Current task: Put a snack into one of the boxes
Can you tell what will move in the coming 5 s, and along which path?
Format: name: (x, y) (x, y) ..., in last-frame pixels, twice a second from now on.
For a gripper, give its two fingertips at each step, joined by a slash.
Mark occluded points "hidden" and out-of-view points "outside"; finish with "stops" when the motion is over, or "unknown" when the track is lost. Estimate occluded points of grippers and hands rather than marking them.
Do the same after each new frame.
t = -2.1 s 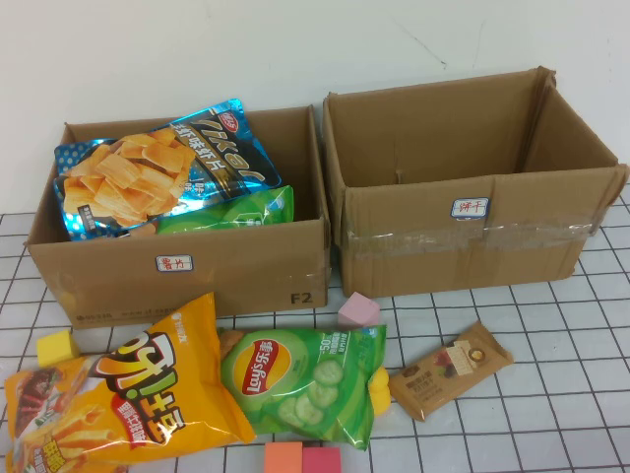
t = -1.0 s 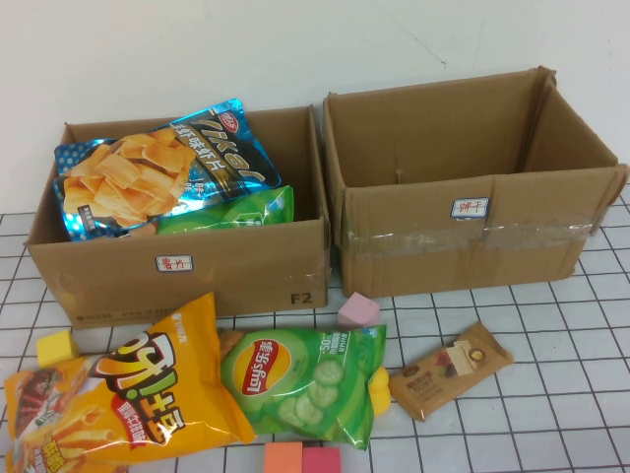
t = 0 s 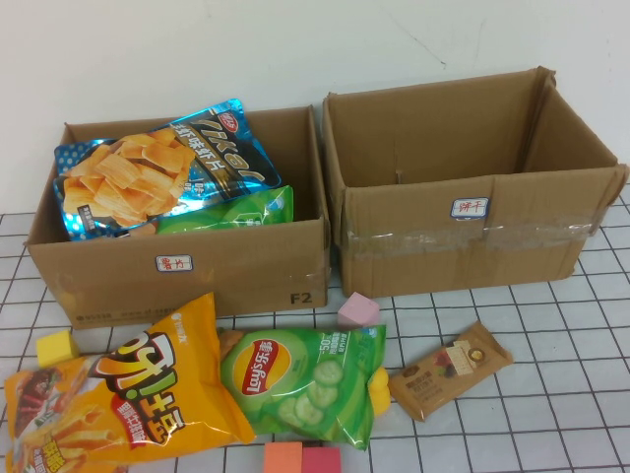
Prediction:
brown biscuit packet: (451, 371) (451, 371) (451, 371) (451, 371) (451, 371) (451, 371) (452, 375) (454, 379) (457, 372) (469, 321) (480, 270)
robot's right gripper: outside outside outside outside (531, 398)/(531, 398) (476, 385)/(456, 339) (464, 401)/(443, 353) (459, 402)/(438, 355) (452, 415)/(434, 375) (457, 422)/(436, 383) (475, 366)/(465, 330)

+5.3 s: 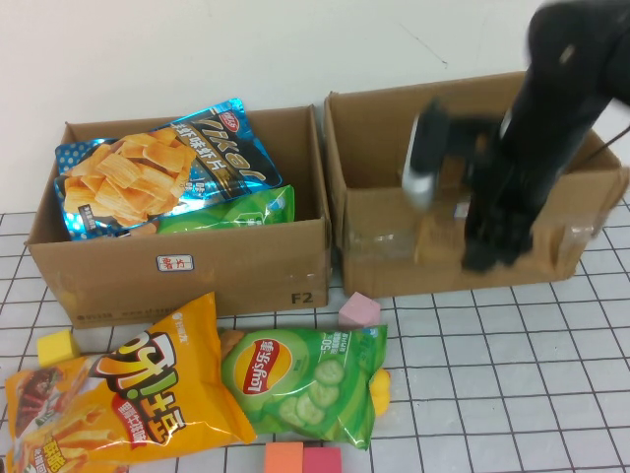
brown biscuit packet: (487, 239) (474, 142) hidden hidden hidden hidden hidden hidden hidden hidden hidden
robot's left gripper: outside outside outside outside outside outside outside (29, 471)/outside (124, 392)/(163, 453) (187, 381)/(208, 447) (198, 397)/(210, 442)
robot's right gripper: (471, 265)/(476, 227) (476, 185)/(485, 140) (416, 126)/(440, 86) (440, 135)/(462, 97) (571, 56)/(571, 56) (628, 329)/(628, 329) outside outside outside outside outside

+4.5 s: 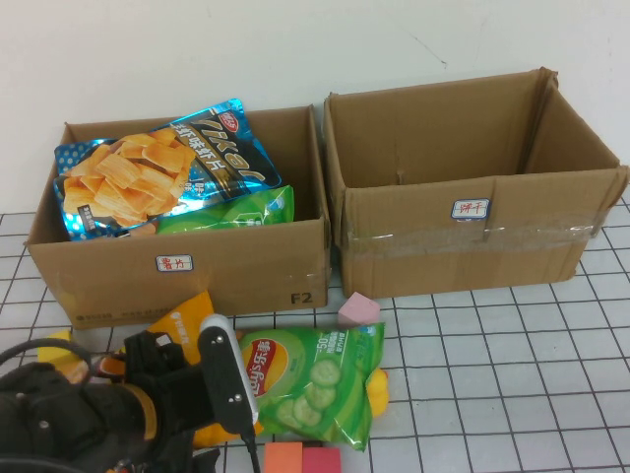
orange potato snack bag: (130, 399) (126, 400) (103, 410) (84, 406) (63, 330) (76, 174) (116, 123) (142, 141) (152, 148) stops
robot's left gripper: (187, 381)/(208, 447) (198, 397)/(210, 442) (183, 409)/(188, 423) (154, 373)/(155, 376) (133, 267)/(136, 270) (84, 31)/(87, 36) (191, 94)/(191, 97) (200, 66)/(239, 119) (216, 38)/(251, 69) (139, 49)/(140, 49) (225, 165)/(225, 165)

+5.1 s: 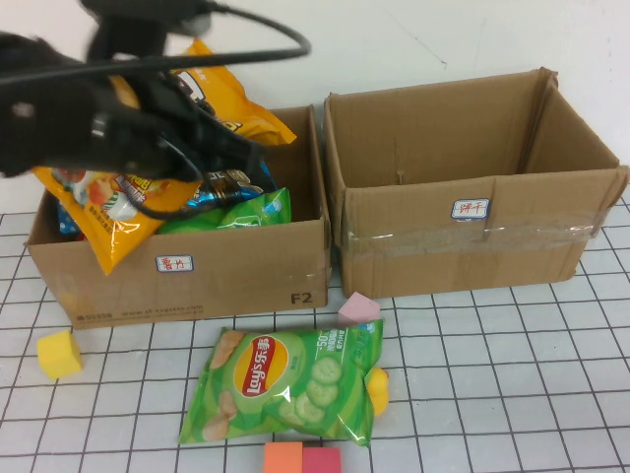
robot's left gripper: (213, 144)/(214, 144) (146, 250)/(146, 250) (246, 384)/(248, 386) (324, 371)/(369, 434) (355, 395)/(385, 467) (361, 416)/(376, 465) (368, 428)/(368, 428) (373, 376)/(373, 376) (238, 400)/(240, 401) (168, 402)/(218, 454) (186, 415)/(233, 463)

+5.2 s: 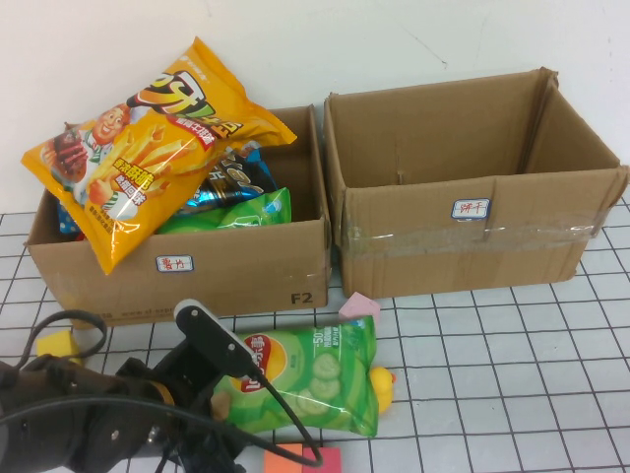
green Lay's chip bag: (282, 378) (283, 374) (287, 374) (262, 406) (262, 406) (262, 406) (263, 406) (269, 393) (277, 354) (271, 337) (251, 374)
pink foam cube: (359, 313) (362, 317) (371, 330) stops
robot's left gripper: (197, 403)/(236, 440) (217, 416)/(218, 417) (218, 337)/(218, 337) (235, 215)/(235, 215) (193, 432)/(194, 433) (178, 396)/(221, 455) (197, 425)/(215, 448) (212, 400)/(212, 400) (212, 323)/(213, 323) (223, 229)/(224, 229) (240, 63)/(241, 63)

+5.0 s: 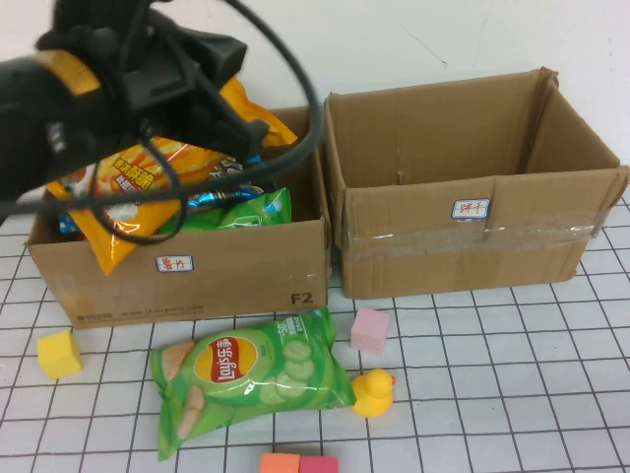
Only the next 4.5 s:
orange potato snack bag: (156, 151) (156, 151) (156, 151) (156, 151) (156, 151) (156, 151) (152, 150) (151, 147) (139, 149) (133, 154)
green Lay's chip bag: (251, 374) (251, 374) (250, 374) (249, 369) (249, 342) (252, 253) (248, 141) (245, 119) (247, 130) (246, 129)
robot's left gripper: (240, 63)/(241, 63) (208, 358)/(208, 358) (178, 388)/(225, 435) (193, 405)/(227, 436) (211, 398)/(218, 403) (197, 321)/(201, 323) (207, 133)/(211, 136) (192, 130)/(195, 132) (164, 120)/(177, 140) (106, 82)/(150, 123)

